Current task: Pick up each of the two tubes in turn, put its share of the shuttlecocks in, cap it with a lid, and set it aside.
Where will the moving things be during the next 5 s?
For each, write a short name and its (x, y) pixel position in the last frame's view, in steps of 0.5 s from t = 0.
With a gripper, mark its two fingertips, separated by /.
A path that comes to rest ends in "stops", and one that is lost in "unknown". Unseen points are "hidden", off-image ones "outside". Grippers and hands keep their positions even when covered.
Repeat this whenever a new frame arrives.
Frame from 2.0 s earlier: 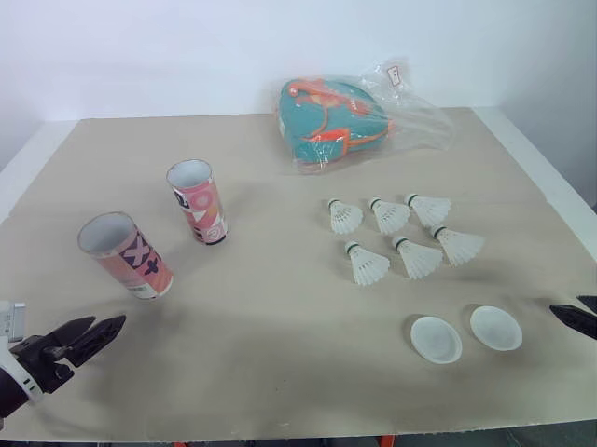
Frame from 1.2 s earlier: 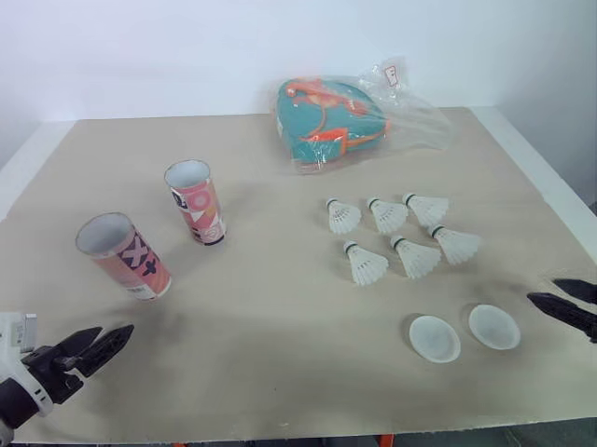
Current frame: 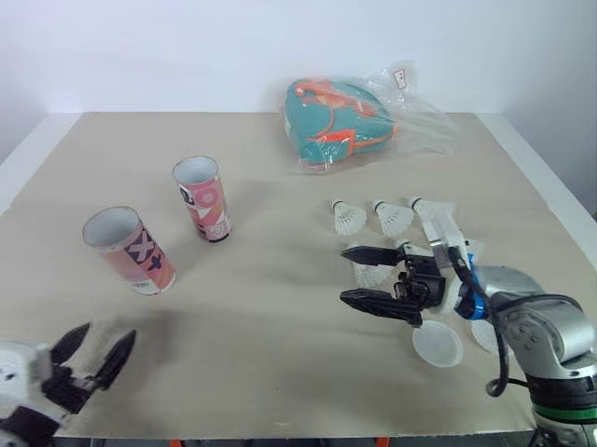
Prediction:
pink tube with purple X pattern: (131, 252) (131, 252) (130, 247) (127, 243) (130, 241) (141, 244) (166, 255) (198, 276) (213, 277) (209, 291) (210, 293)
white shuttlecock: (369, 264) (369, 264) (369, 264) (369, 264) (369, 264) (369, 264) (369, 264) (367, 262) (358, 259) (354, 257) (355, 256)
white shuttlecock: (348, 217) (348, 217) (348, 217) (348, 217) (348, 217) (348, 217) (348, 217) (346, 216) (336, 214) stops
white shuttlecock: (419, 260) (419, 260) (419, 260) (419, 260) (419, 260) (419, 260) (419, 260) (417, 258) (407, 254) (403, 252) (403, 252)
white shuttlecock: (393, 218) (393, 218) (393, 218) (393, 218) (393, 218) (393, 218) (393, 218) (391, 216) (381, 213) (376, 212) (376, 211)
white round lid: (437, 344) (437, 344) (437, 344) (437, 344) (437, 344) (437, 343) (437, 343) (435, 340) (425, 335) (420, 333) (420, 332)
left gripper: (91, 322)/(135, 330) (111, 293)/(155, 300) (120, 270)/(167, 275) (121, 259)/(171, 264) (127, 254)/(176, 258) (137, 253)/(182, 263) (157, 257)/(195, 281) (196, 258)/(210, 305) (218, 272)/(222, 320) (213, 288)/(214, 333) (212, 290)/(213, 336)
right gripper: (340, 296)/(340, 253) (331, 295)/(336, 255) (335, 294)/(344, 253) (337, 291)/(350, 250) (337, 289)/(350, 247) (338, 286)/(354, 246) (342, 280)/(364, 244) (331, 297)/(355, 263) (342, 297)/(375, 278) (348, 283)/(385, 271) (341, 274)/(380, 264)

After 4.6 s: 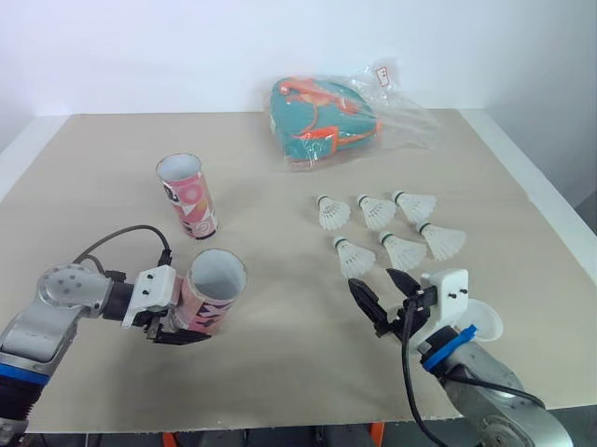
pink tube with purple X pattern: (208, 294) (210, 293) (212, 292) (214, 291) (215, 291) (215, 291) (216, 291) (221, 290) (231, 286) (234, 279) (230, 277)
white shuttlecock: (354, 257) (355, 256) (356, 254) (358, 252) (358, 249) (347, 256) (333, 247) (293, 230) (272, 231) (262, 242) (229, 279)
left gripper: (211, 291)/(212, 336) (212, 290)/(213, 336) (213, 290)/(215, 335) (215, 290)/(217, 334) (216, 290)/(218, 334) (216, 290)/(218, 334) (217, 290)/(219, 334) (222, 290)/(222, 334) (231, 289)/(226, 332) (234, 282)/(228, 324) (231, 281)/(224, 323)
right gripper: (349, 279)/(386, 269) (339, 272)/(379, 263) (329, 265)/(372, 257) (321, 259)/(366, 252) (320, 258)/(364, 252) (326, 261)/(348, 259) (319, 255)/(328, 254) (286, 247)/(293, 242) (271, 249)/(277, 243) (271, 258)/(273, 240) (286, 279)/(281, 222)

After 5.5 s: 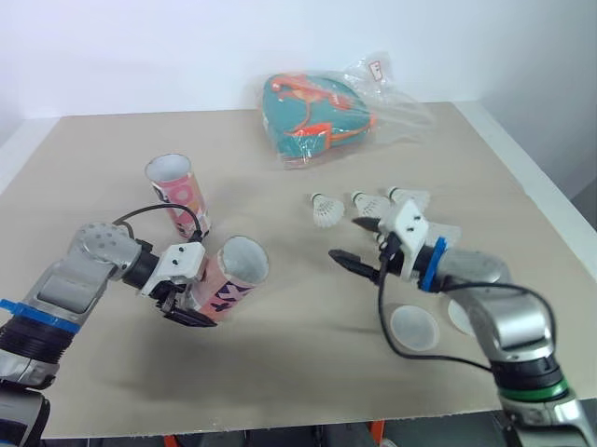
white shuttlecock: (326, 210) (318, 208) (316, 208) (318, 202) (312, 186) (297, 210) (278, 241) (260, 256) (243, 271) (239, 277) (241, 277)
left gripper: (226, 283)/(217, 325) (221, 283)/(212, 325) (219, 283)/(213, 326) (219, 283)/(215, 326) (222, 283)/(218, 326) (224, 283)/(220, 327) (225, 285)/(221, 328) (226, 288)/(222, 331) (228, 290)/(223, 333) (231, 291)/(226, 334) (233, 291)/(228, 334)
right gripper: (328, 252)/(352, 220) (313, 228)/(349, 210) (289, 227)/(326, 210) (306, 213)/(317, 208) (306, 200)/(313, 197) (299, 227)/(306, 222) (314, 257)/(321, 248) (346, 270)/(355, 256) (377, 283)/(388, 263) (383, 277)/(397, 260) (380, 274)/(396, 261)

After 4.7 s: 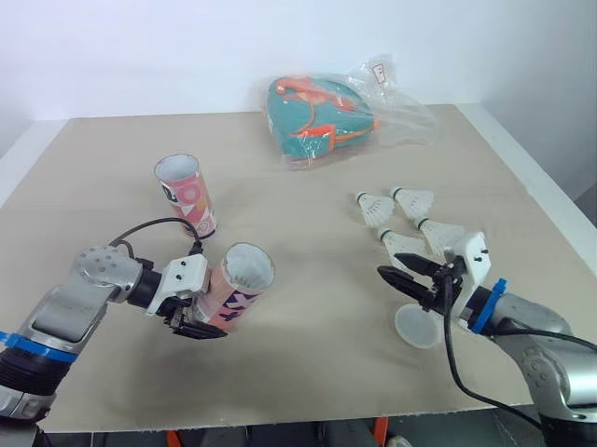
white shuttlecock: (400, 246) (400, 246) (400, 245) (399, 237) (398, 231) (398, 231) (399, 231) (400, 231) (394, 227) (361, 229) (301, 242)
white shuttlecock: (374, 208) (374, 208) (374, 208) (375, 206) (376, 205) (376, 205) (376, 205) (377, 205) (367, 207) (347, 206) (336, 203)
right gripper: (378, 269)/(394, 255) (382, 277)/(397, 264) (391, 264)/(409, 252) (389, 256)/(401, 249) (384, 251)/(393, 246) (372, 259)/(389, 245) (368, 248)/(393, 234) (372, 236)/(398, 227) (375, 233)/(391, 230) (354, 242)/(361, 239) (304, 259)/(310, 255)

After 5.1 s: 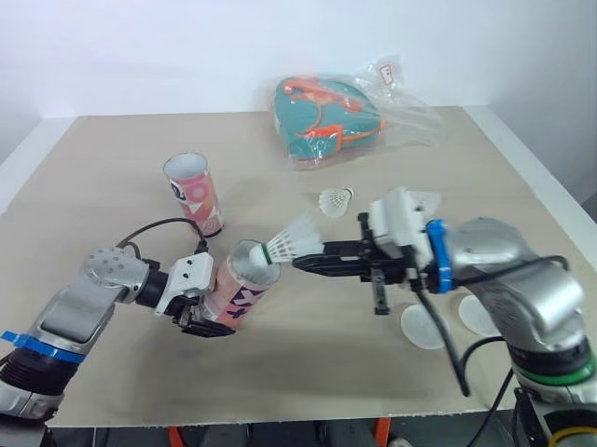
pink tube with purple X pattern: (239, 286) (240, 286) (242, 286) (241, 280) (240, 273) (239, 267) (254, 271) (269, 274) (281, 276) (279, 270) (283, 267)
white shuttlecock: (287, 245) (254, 267) (255, 269) (252, 265) (250, 261) (248, 257) (261, 259) (273, 260) (283, 261) (279, 256) (283, 253)
left gripper: (240, 289)/(236, 332) (242, 289)/(238, 332) (242, 289)/(235, 332) (241, 282)/(233, 324) (241, 275)/(231, 317) (241, 268)/(229, 309) (258, 271)/(253, 313) (275, 274)/(277, 317) (289, 275)/(298, 318) (286, 266)/(302, 306) (289, 261)/(307, 300)
right gripper: (292, 264)/(298, 259) (277, 295)/(271, 255) (298, 250)/(298, 230) (279, 253)/(279, 238) (260, 257)/(259, 247) (241, 261)/(239, 255) (293, 278)/(291, 258) (346, 295)/(343, 261) (392, 310)/(389, 267) (413, 322)/(410, 285) (421, 319)/(419, 286)

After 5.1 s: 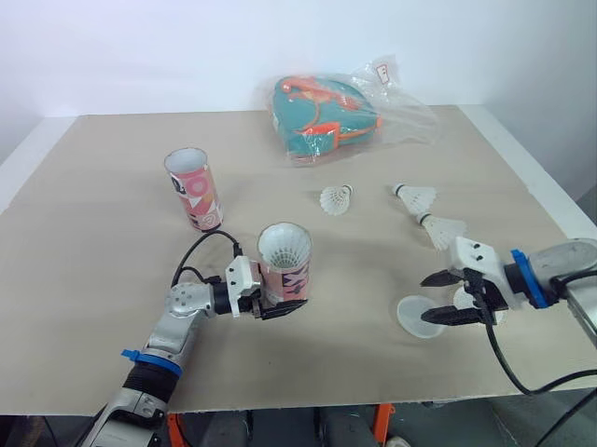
pink tube with purple X pattern: (285, 266) (287, 268) (290, 272) (292, 270) (294, 268) (294, 268) (294, 268) (294, 268) (295, 270) stops
white round lid: (421, 317) (416, 314) (422, 316) (369, 285) (315, 254) (301, 247) (298, 241) (297, 240) (298, 242) (300, 245) (302, 248)
left gripper: (291, 261)/(308, 300) (296, 263)/(311, 303) (297, 267)/(311, 308) (299, 266)/(311, 308) (301, 265)/(312, 307) stops
right gripper: (421, 317)/(420, 284) (416, 318)/(415, 286) (413, 302)/(415, 295) (356, 267)/(357, 260) (301, 237)/(300, 230) (290, 235)/(288, 228) (285, 227)/(284, 221) (283, 226)/(282, 219) (287, 231)/(279, 212) (292, 238)/(275, 203) (297, 245)/(271, 194)

